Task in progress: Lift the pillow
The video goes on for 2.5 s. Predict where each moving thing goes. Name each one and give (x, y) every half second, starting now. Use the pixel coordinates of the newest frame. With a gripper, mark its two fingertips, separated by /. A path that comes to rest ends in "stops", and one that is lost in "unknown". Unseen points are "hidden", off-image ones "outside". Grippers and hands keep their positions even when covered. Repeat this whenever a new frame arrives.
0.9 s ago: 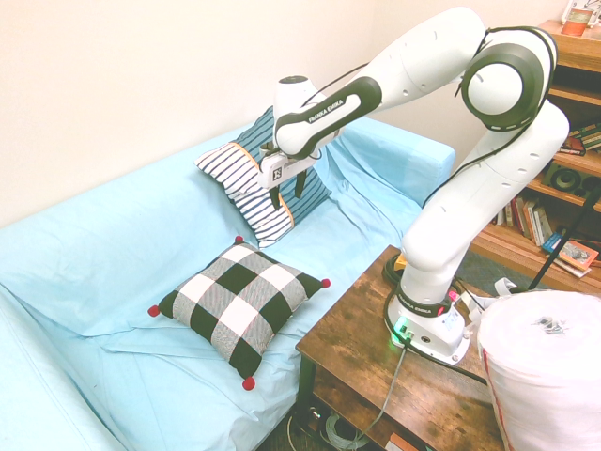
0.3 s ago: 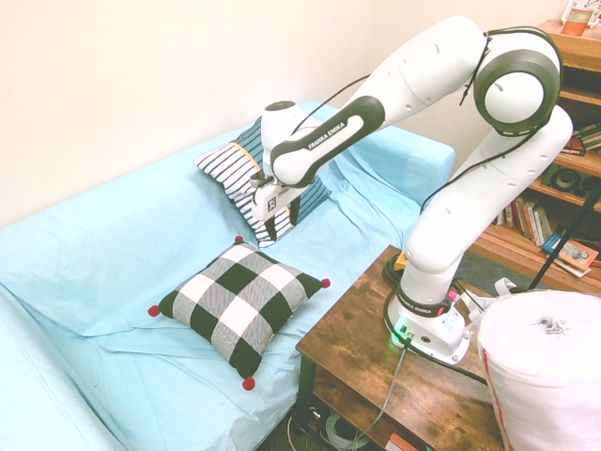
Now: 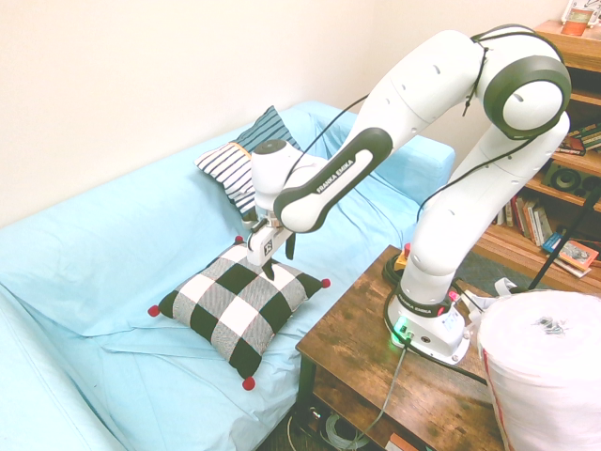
black and white checkered pillow: (239, 303) (239, 303) (239, 303) (237, 302) (223, 291) (204, 268)
robot gripper: (272, 279)/(290, 259) (279, 321)/(297, 300) (292, 340)/(309, 319) (287, 335)/(305, 315) (259, 305)/(278, 286) (219, 264)/(239, 248)

